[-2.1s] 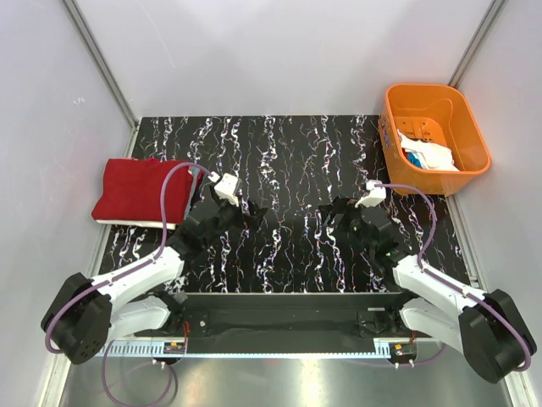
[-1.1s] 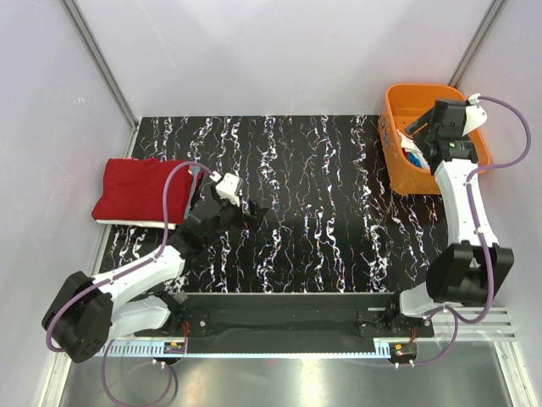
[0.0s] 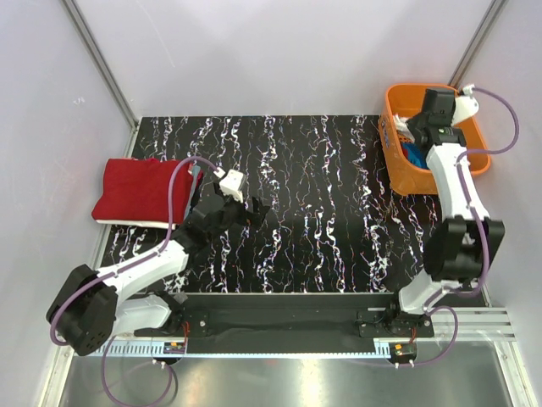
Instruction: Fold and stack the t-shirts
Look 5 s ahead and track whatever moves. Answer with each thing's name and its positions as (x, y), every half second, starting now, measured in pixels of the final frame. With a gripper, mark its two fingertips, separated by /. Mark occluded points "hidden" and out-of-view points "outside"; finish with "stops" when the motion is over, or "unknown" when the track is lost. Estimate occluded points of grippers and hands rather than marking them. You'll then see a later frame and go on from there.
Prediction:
white t-shirt with black print: (421, 136) (330, 80) (299, 147) (297, 192) (292, 224) (290, 221) (312, 201) (282, 189) (301, 218) (307, 226) (307, 226)
robot's left gripper: (244, 195)/(269, 206) (244, 196)/(269, 205) (231, 193)/(258, 199) (233, 195)/(260, 201) (232, 195)/(259, 201) (228, 194)/(256, 198) (221, 194)/(249, 197) (221, 195)/(249, 198) (222, 195)/(250, 198) (221, 196)/(249, 198) (202, 196)/(229, 190)
robot's right gripper: (415, 122)/(415, 122) (387, 19)/(394, 23) (335, 185)/(339, 187) (322, 199)/(332, 203) (310, 208)/(315, 209) (288, 215)/(288, 215) (334, 156)/(334, 156) (291, 142)/(291, 142) (315, 143)/(329, 146) (280, 243)/(292, 239) (251, 271)/(264, 263)

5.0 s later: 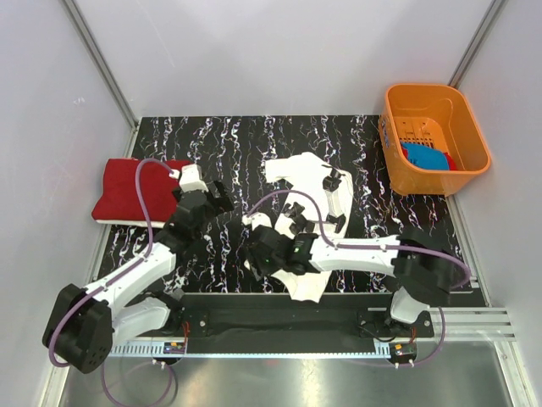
white t-shirt with black print: (307, 226) (307, 225) (310, 222) (324, 211) (332, 225) (334, 225) (335, 226) (335, 226) (335, 226) (333, 225) (302, 194)
robot's left gripper: (203, 196)/(230, 190) (204, 199)/(230, 193) (219, 198)/(245, 195) (236, 200)/(259, 201) (267, 206)/(288, 218) (276, 212)/(295, 223) (251, 202)/(275, 207) (242, 201)/(267, 203) stops
robot's right gripper: (252, 271)/(265, 263) (251, 265)/(253, 264) (278, 233)/(278, 233) (379, 203)/(379, 203) (376, 207)/(376, 207) (383, 197)/(383, 197) (330, 209)/(343, 212) (286, 271)/(298, 267) (277, 268)/(288, 264) (285, 266)/(285, 266) (282, 142)/(282, 142)

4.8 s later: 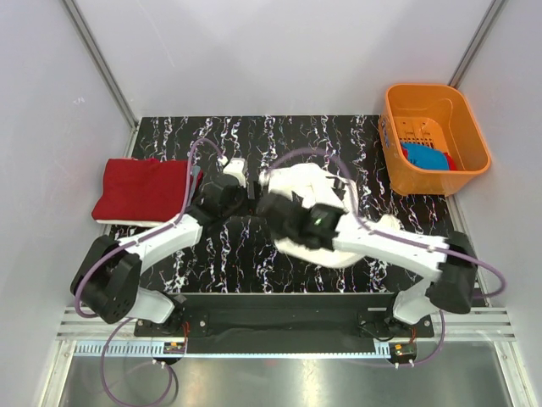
white t-shirt with black print: (326, 216) (281, 173) (309, 190) (346, 213) (345, 220) (337, 220) (321, 220) (294, 221) stops
robot's left gripper: (239, 199)/(265, 202) (239, 197)/(264, 200) (241, 198)/(266, 201) (263, 206)/(286, 214) (267, 182)/(293, 186) (272, 182)/(296, 188) (255, 196)/(255, 196) (197, 235)/(221, 227) (199, 228)/(222, 222) (216, 233)/(220, 232) (209, 220)/(224, 217)
robot's right gripper: (274, 225)/(274, 225) (336, 51)/(336, 51) (334, 118)/(334, 118) (438, 180)/(438, 180) (405, 185)/(405, 185) (397, 187)/(397, 187) (384, 186)/(384, 186) (397, 199)/(397, 199) (407, 199)/(407, 199) stops

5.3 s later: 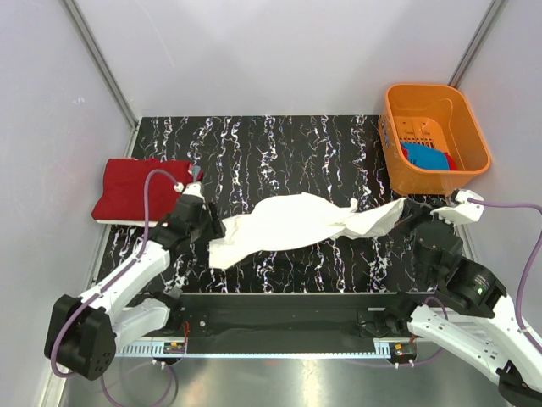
robot's left gripper: (206, 231)/(224, 228) (214, 235)/(214, 235) (216, 174)/(216, 174) (220, 263)/(243, 263) (207, 243)/(230, 238) (215, 242)/(226, 239) (218, 246)/(227, 244) (222, 242)/(226, 242) (216, 232)/(225, 231) (219, 241)/(227, 240) (223, 241)/(232, 240)
robot's right gripper: (407, 199)/(407, 199) (400, 196)/(400, 196) (386, 190)/(386, 190) (408, 189)/(408, 189) (397, 191)/(397, 191) (395, 192)/(395, 192) (395, 192)/(395, 192) (392, 192)/(392, 192) stops

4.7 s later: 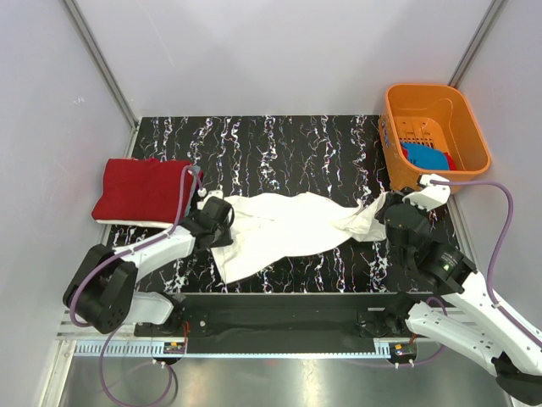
white t-shirt with black print: (285, 229) (285, 229) (284, 227) (282, 213) (297, 169) (314, 211) (298, 222) (316, 57) (300, 127) (290, 170) (289, 192)
robot's left gripper: (224, 239)/(229, 239) (226, 240)/(228, 240) (226, 230)/(226, 230) (202, 180)/(202, 180) (162, 130)/(162, 130) (112, 113)/(112, 113) (188, 114)/(188, 114) (168, 0)/(168, 0) (213, 157)/(213, 157) (203, 183)/(203, 183) (189, 214)/(189, 214)
robot's right gripper: (389, 193)/(389, 193) (390, 193)/(390, 193) (377, 193)/(377, 193) (371, 158)/(371, 158) (420, 112)/(420, 112) outside (369, 44)/(369, 44) outside (386, 131)/(386, 131) (382, 169)/(382, 169) (398, 210)/(398, 210)

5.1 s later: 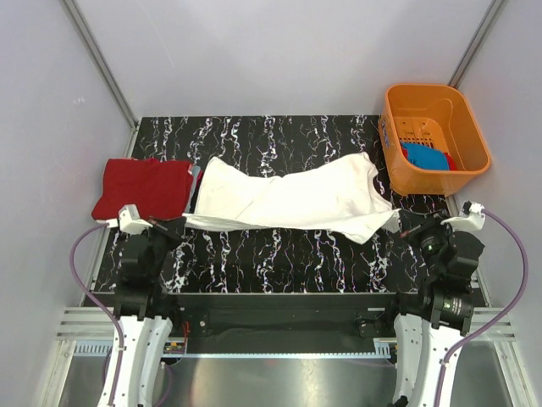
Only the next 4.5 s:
white t-shirt with black print: (290, 198) (290, 203) (290, 206) (296, 156) (294, 210) (292, 198) (293, 90) (300, 114) (293, 172) (291, 185)
robot's left gripper: (183, 217)/(183, 217) (182, 226)/(182, 226) (186, 208)/(186, 208) (125, 150)/(125, 150) (91, 153)/(91, 153) (173, 101)/(173, 101) (173, 17)/(173, 17) (197, 137)/(197, 137) (198, 198)/(198, 198) (192, 229)/(192, 229)
robot's right gripper: (402, 210)/(402, 210) (407, 202)/(407, 202) (398, 191)/(398, 191) (466, 121)/(466, 121) (488, 176)/(488, 176) (412, 38)/(412, 38) outside (393, 108)/(393, 108) (387, 182)/(387, 182) (390, 213)/(390, 213)

